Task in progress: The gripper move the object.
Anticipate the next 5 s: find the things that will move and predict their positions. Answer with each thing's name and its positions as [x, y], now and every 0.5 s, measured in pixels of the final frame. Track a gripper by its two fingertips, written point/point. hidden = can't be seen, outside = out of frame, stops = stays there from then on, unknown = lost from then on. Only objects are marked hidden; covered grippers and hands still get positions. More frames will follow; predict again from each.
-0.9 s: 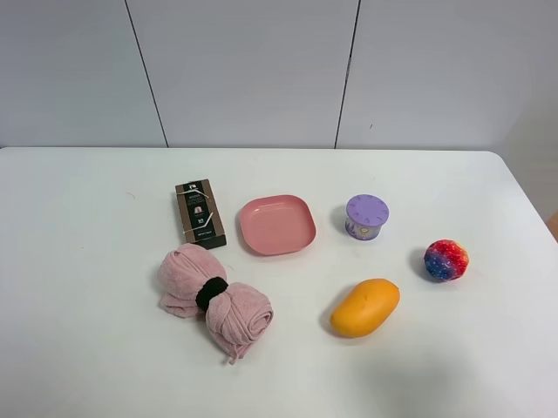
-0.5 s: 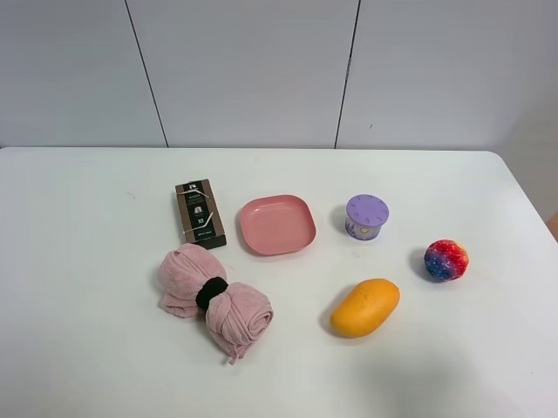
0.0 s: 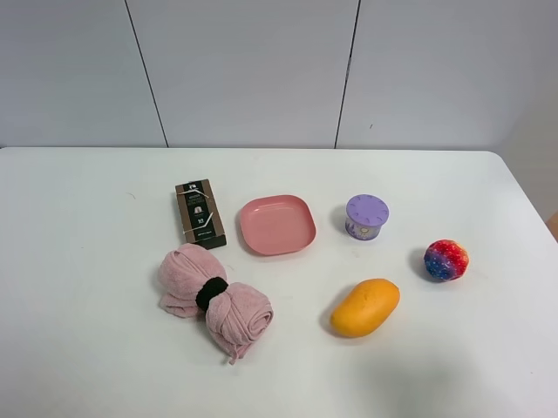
multicolored ball: [446, 260] [446, 260] [446, 260] [446, 260] [446, 260] [449, 263] [441, 219] [365, 188] [304, 202] [278, 214] [276, 220]
black robot gripper: outside outside outside [439, 229]/[506, 232] [425, 252]/[484, 253] [428, 265]/[473, 264] [425, 224]/[465, 222] [350, 193]/[384, 188] [289, 208]/[319, 200] [263, 219]/[292, 211] [261, 227]/[295, 215]

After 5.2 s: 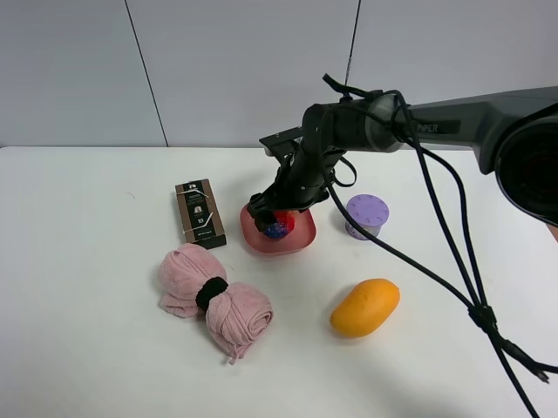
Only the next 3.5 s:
black robot gripper: [260, 230]/[298, 214] [251, 185]/[298, 169] outside outside outside outside outside outside

